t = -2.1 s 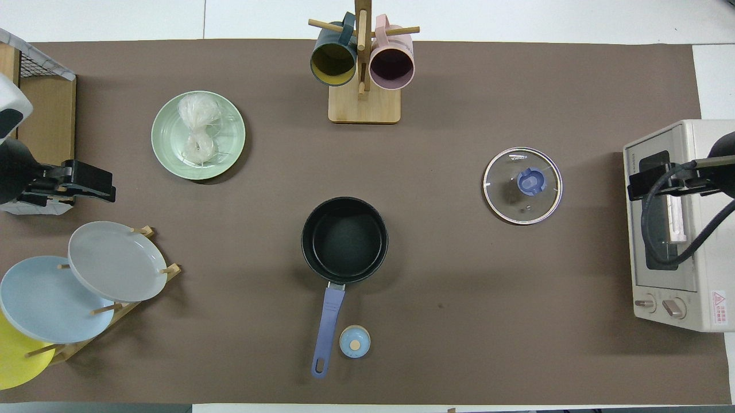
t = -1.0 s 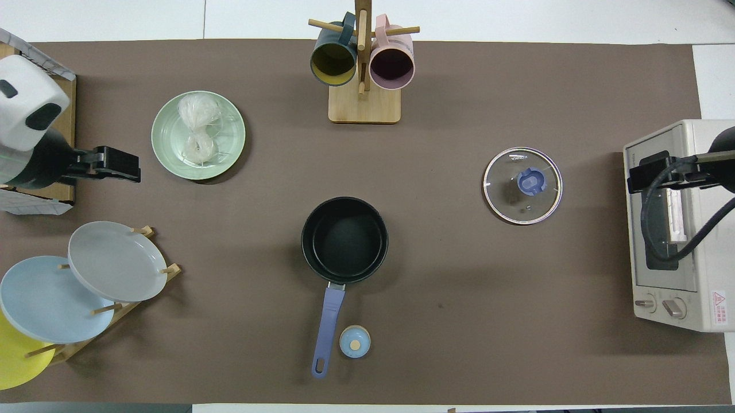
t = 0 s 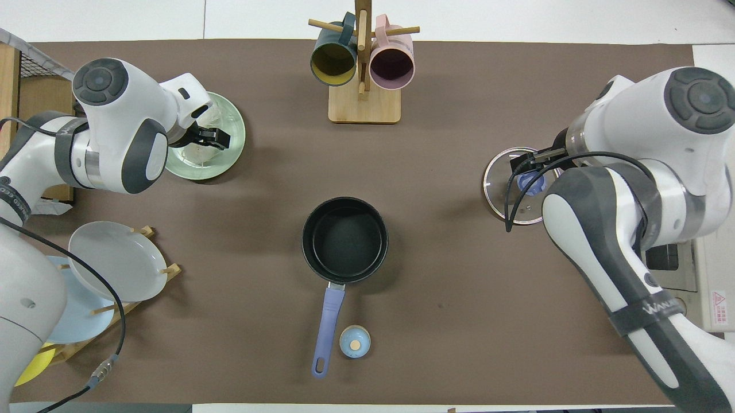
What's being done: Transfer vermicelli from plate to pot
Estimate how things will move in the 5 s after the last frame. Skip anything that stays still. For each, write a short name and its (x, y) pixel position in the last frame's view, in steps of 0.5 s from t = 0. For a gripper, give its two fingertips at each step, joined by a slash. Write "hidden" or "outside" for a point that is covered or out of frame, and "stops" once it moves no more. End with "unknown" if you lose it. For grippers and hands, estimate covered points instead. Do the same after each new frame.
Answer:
white vermicelli bundle: (200, 128) (200, 128) (206, 120) (257, 155) (317, 217) (341, 248) (342, 245) (341, 243) (341, 242) hidden hidden
glass lid with blue knob: (523, 186) (523, 186) (523, 186) (523, 186) (521, 186) (519, 185) (510, 182) (493, 178) (434, 191) (371, 217) (339, 236)
robot's left gripper: (220, 143)/(179, 138) (212, 139)/(191, 135) (214, 129)/(204, 128) (239, 145)/(228, 148) (338, 239)/(326, 240) (345, 251)/(334, 252) (351, 250)/(335, 251) (295, 203)/(245, 208) (149, 196)/(89, 198) (138, 203)/(77, 207) (109, 186)/(46, 192)
robot's right gripper: (564, 159)/(518, 168) (557, 170)/(515, 181) (543, 178)/(504, 188) (542, 178)/(505, 188) (538, 179)/(510, 188) (538, 180)/(512, 188) (540, 173)/(513, 182) (536, 167)/(506, 175) (456, 185)/(421, 189) (382, 220)/(348, 219) (356, 240)/(324, 238)

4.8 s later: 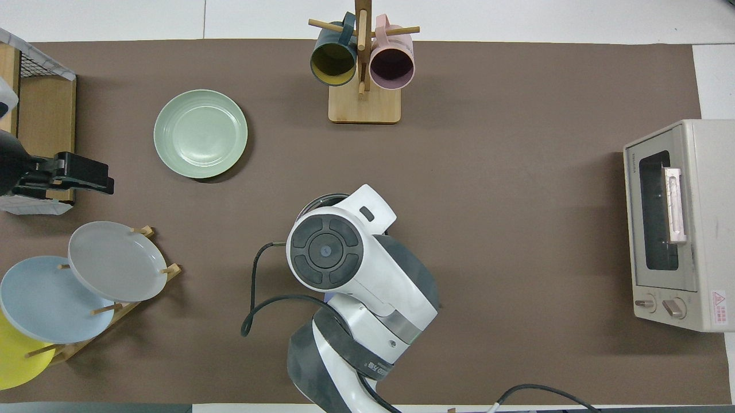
robot's left gripper: (105, 185)/(41, 190) (111, 187)/(49, 191) (96, 184)/(32, 188) (88, 181)/(24, 186) stops
robot's right gripper: (355, 239)/(323, 238) (359, 240)/(328, 239) (361, 240)/(330, 239) (362, 239)/(330, 238) (384, 222)/(337, 217) (483, 171)/(430, 166) (658, 187)/(590, 191) (689, 193)/(622, 198) (714, 186)/(649, 195) (730, 190)/(666, 195) (693, 190)/(631, 198)

